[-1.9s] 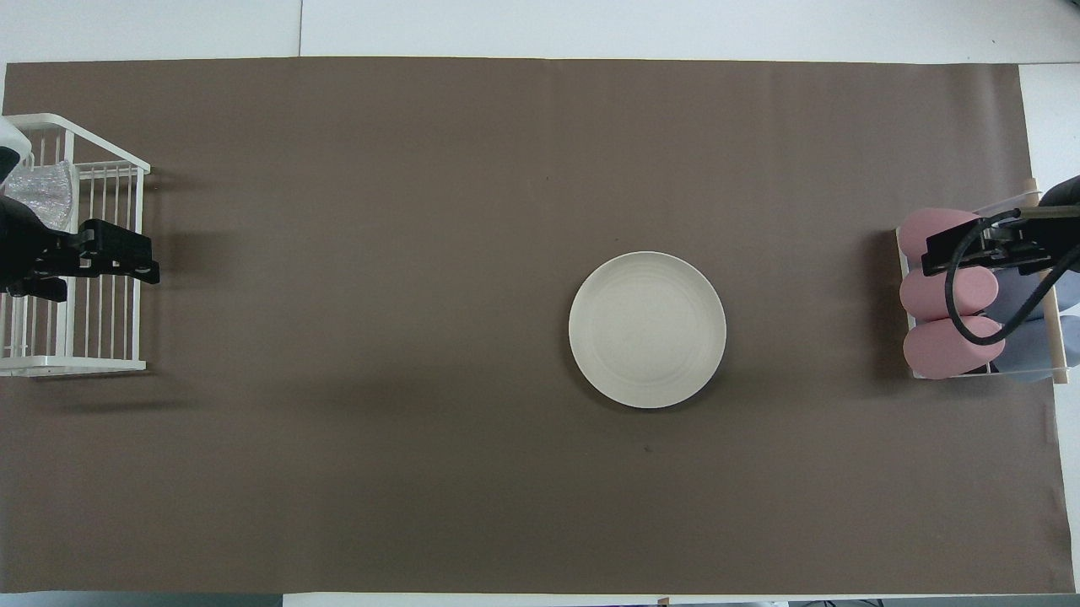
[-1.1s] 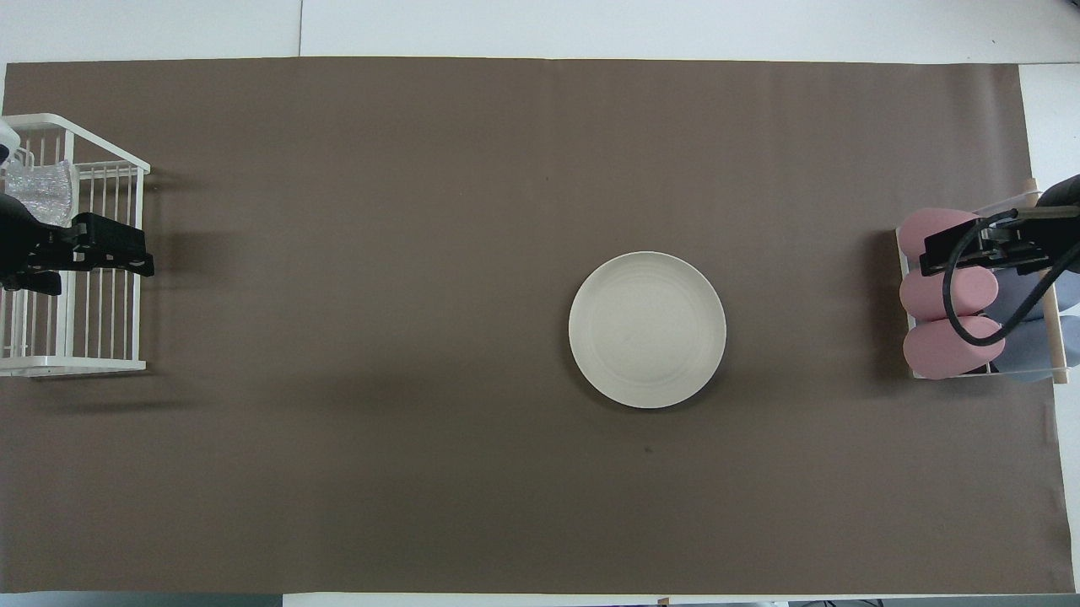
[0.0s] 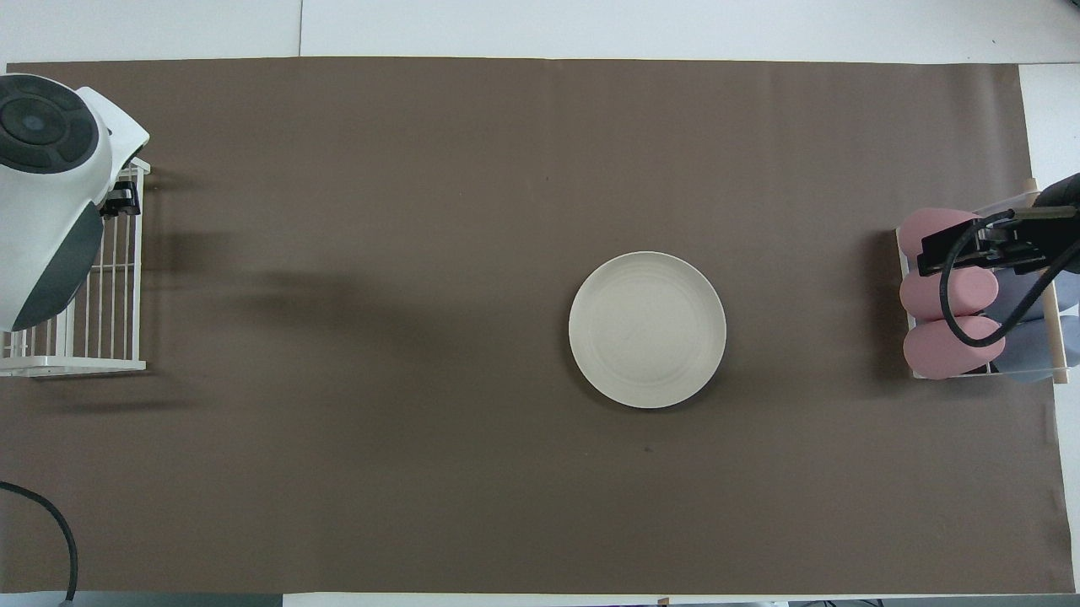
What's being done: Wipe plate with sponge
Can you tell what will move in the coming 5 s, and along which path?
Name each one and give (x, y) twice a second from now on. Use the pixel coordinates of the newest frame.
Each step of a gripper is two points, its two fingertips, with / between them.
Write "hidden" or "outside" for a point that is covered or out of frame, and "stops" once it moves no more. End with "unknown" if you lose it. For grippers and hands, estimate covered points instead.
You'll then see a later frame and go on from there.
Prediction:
silver mesh sponge: hidden hidden hidden hidden hidden hidden (107, 223) (226, 235) (325, 279) (400, 336) (465, 370)
robot's left gripper: (99, 210)/(2, 213) (90, 193)/outside (100, 199)/(18, 200) (83, 198)/(30, 198) (47, 188)/(41, 188) (37, 181)/(32, 181) (110, 209)/(105, 210) (216, 215)/(213, 218) (317, 266)/(315, 269) (393, 325)/(392, 328) (450, 365)/(450, 366)
robot's right gripper: (1015, 261)/(924, 264) (1015, 261)/(924, 264) (1013, 261)/(922, 264) (1002, 261)/(912, 265) (1003, 260)/(912, 265) (1003, 261)/(912, 266) (1003, 261)/(913, 266) (1004, 262)/(913, 265) (936, 285)/(844, 264) (856, 345)/(781, 287) (693, 400)/(653, 309)

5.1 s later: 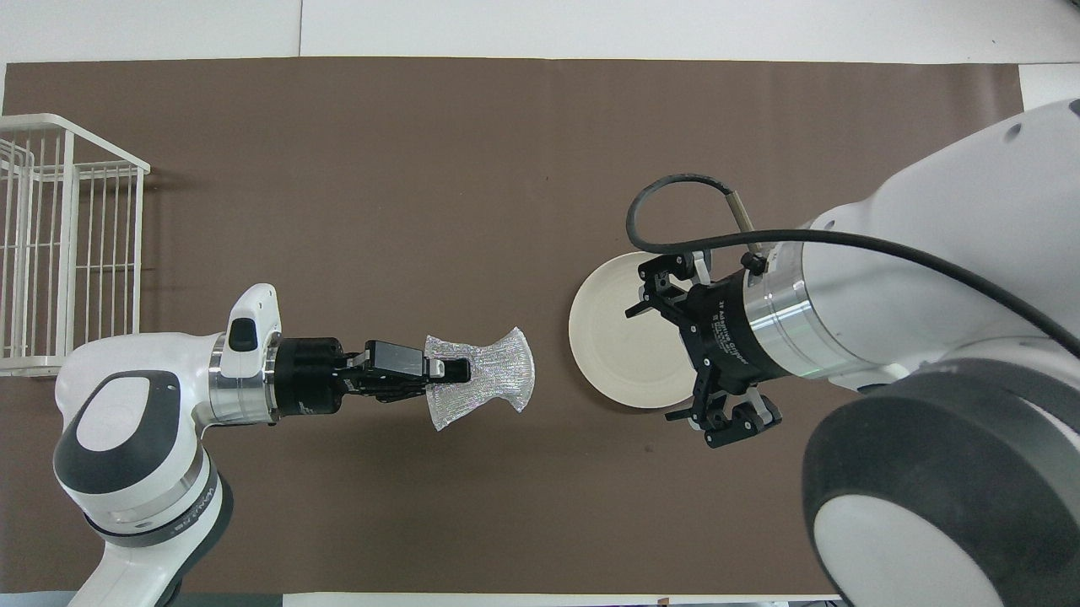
silver mesh sponge: (479, 378) (525, 383) (523, 385) (523, 387) (523, 390) (523, 390) (520, 390) (516, 391) (512, 388) (563, 355) (603, 345)
robot's left gripper: (462, 368)/(462, 369) (513, 374)/(513, 376) (512, 373)/(512, 374) (512, 374)/(511, 376) (510, 378)/(510, 379) (509, 380)/(509, 381) (508, 379)/(508, 380) (507, 380)/(507, 382) (506, 378)/(506, 380) (497, 371)/(493, 389) (485, 355)/(479, 377)
robot's right gripper: (675, 407)/(638, 315) (600, 405)/(580, 313) (516, 437)/(508, 348) (545, 446)/(525, 364) (566, 441)/(542, 362) (562, 411)/(543, 332) (543, 407)/(528, 328) (525, 404)/(514, 354) (521, 383)/(519, 371) (576, 347)/(573, 339) (610, 334)/(607, 327)

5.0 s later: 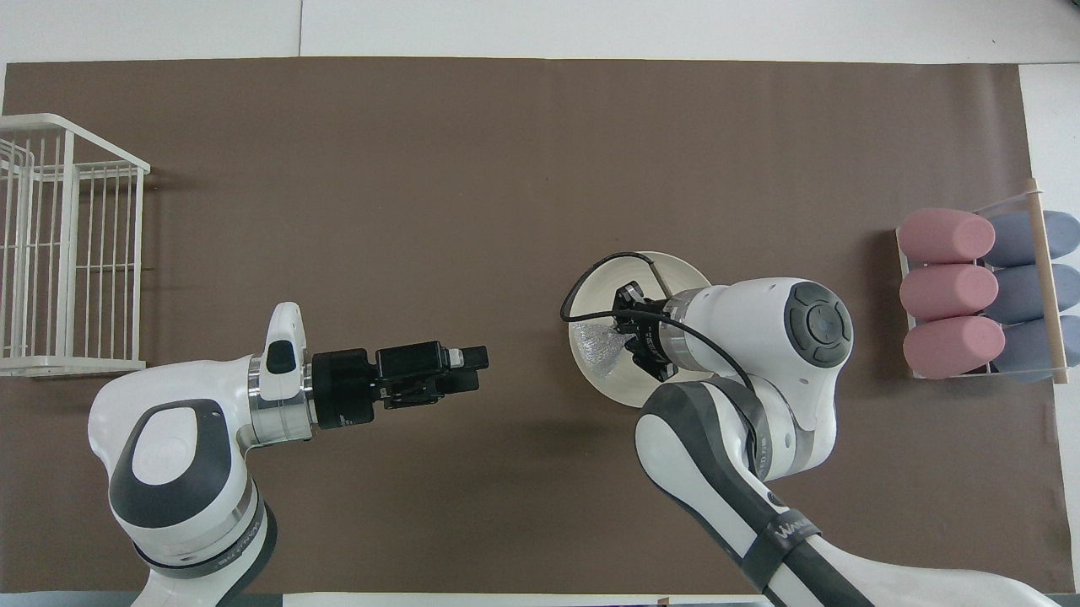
silver mesh sponge: (606, 344) (611, 357) (623, 352) (642, 343) (626, 350) (620, 351) (627, 348) (605, 357) (599, 361) (633, 342) (619, 349)
robot's left gripper: (484, 354)/(477, 376) (466, 355)/(446, 375) (422, 345)/(396, 366) (414, 343)/(383, 365) (414, 338)/(383, 362) (410, 327)/(379, 352) (410, 326)/(379, 352) (410, 326)/(379, 352) (403, 322)/(373, 348) stops
robot's right gripper: (614, 335)/(611, 329) (622, 352)/(618, 347) (647, 337)/(644, 332) (655, 334)/(652, 328) (614, 353)/(611, 347) (633, 340)/(630, 334) (648, 332)/(645, 326) (611, 354)/(608, 348) (612, 352)/(609, 346) (643, 333)/(639, 327) (632, 338)/(629, 333)

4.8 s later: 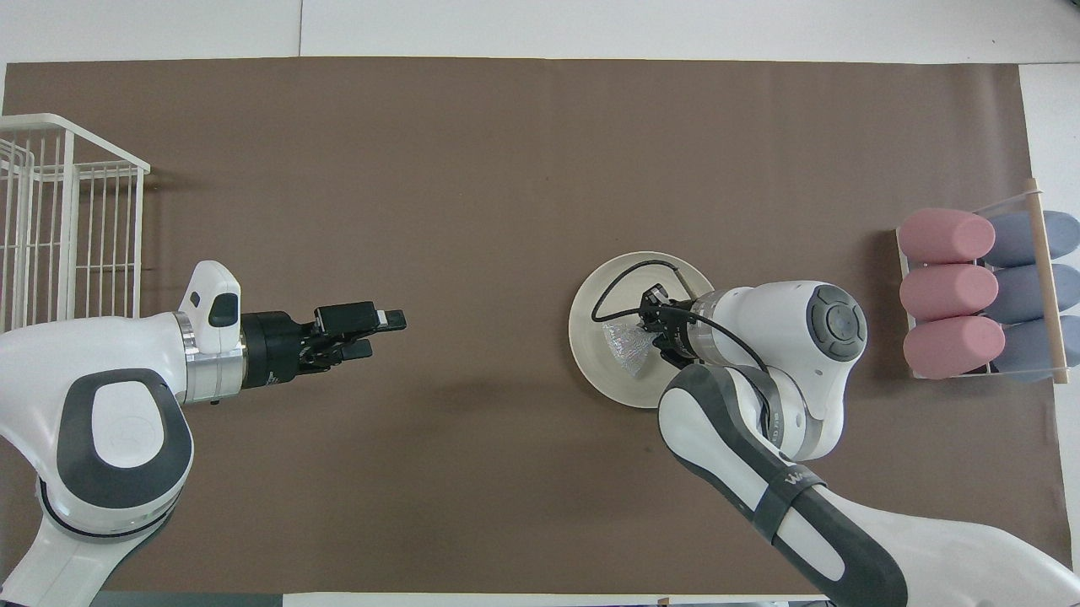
silver mesh sponge: (633, 342) (592, 362) (548, 344) (500, 361) (482, 373) (480, 373) (479, 371) (480, 369) (489, 364) (468, 346) (436, 336)
robot's left gripper: (400, 317)/(370, 344) (400, 316)/(370, 345) (400, 316)/(370, 345) (412, 325)/(384, 351) (406, 349)/(391, 355) (462, 363)/(445, 365) (474, 365)/(465, 365) (477, 364)/(475, 364) (475, 361)/(474, 362) (444, 344)/(443, 344) (422, 331)/(420, 333)
robot's right gripper: (642, 333)/(638, 327) (603, 358)/(600, 352) (559, 341)/(557, 334) (523, 349)/(521, 341) (503, 369)/(501, 362) (501, 365)/(499, 357) (501, 364)/(499, 356) (503, 363)/(501, 355) (543, 372)/(520, 318) (690, 346)/(633, 294) (844, 333)/(764, 301)

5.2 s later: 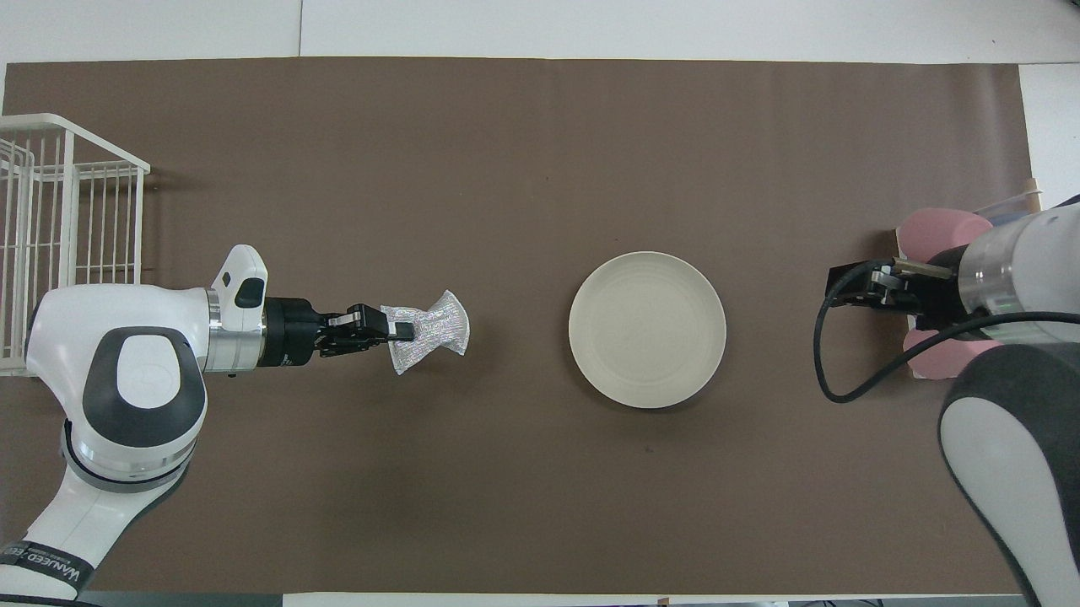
silver mesh sponge: (425, 332) (379, 315) (309, 295) (221, 293) hidden hidden hidden hidden hidden hidden hidden
robot's left gripper: (411, 329)/(409, 330) (366, 311)/(364, 312) (304, 290)/(301, 291) (212, 282)/(208, 282) (64, 263)/(58, 262) outside (10, 221)/(6, 219) (27, 227)/(23, 226) (47, 230)/(43, 230) (67, 231)/(41, 227) (109, 232)/(25, 222)
robot's right gripper: (911, 318)/(828, 296) (946, 298)/(863, 306) (982, 242)/(896, 261) (1019, 258)/(932, 272) (1022, 285)/(937, 295) (1031, 275)/(942, 285) (1055, 278)/(966, 284) stops

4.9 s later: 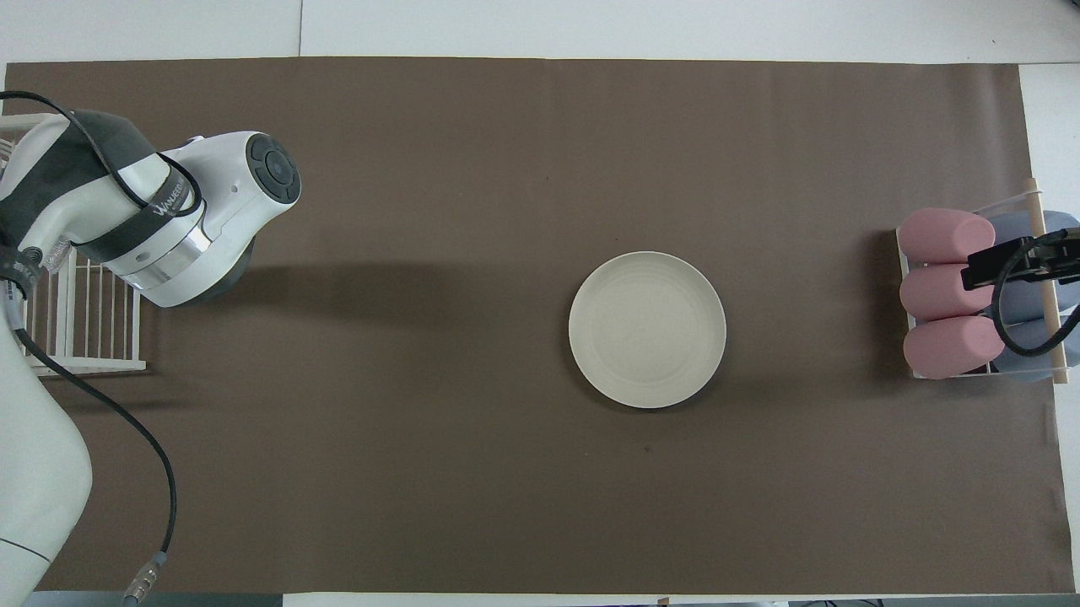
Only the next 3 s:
robot's left gripper: (100, 234)/(23, 223) (117, 219)/(23, 224) (122, 219)/(27, 240) (107, 239)/(12, 267) (151, 269)/(60, 282) (153, 268)/(63, 281) (162, 268)/(71, 279)

